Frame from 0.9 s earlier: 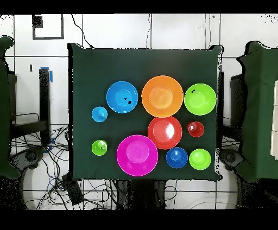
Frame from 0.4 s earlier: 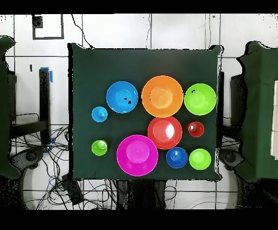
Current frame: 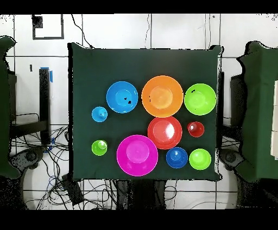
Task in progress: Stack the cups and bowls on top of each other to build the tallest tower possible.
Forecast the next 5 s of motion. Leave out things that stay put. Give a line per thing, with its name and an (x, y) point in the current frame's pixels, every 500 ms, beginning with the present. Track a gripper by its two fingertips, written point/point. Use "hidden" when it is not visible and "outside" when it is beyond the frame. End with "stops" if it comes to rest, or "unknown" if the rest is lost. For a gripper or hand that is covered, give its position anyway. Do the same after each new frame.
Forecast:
gripper: outside outside outside (184, 223)/(191, 221) (182, 213)/(188, 211) (179, 205)/(185, 203) (175, 195)/(181, 194) (176, 192)/(182, 190) (178, 194)/(184, 193) (184, 199)/(191, 198) (188, 200)/(194, 199)

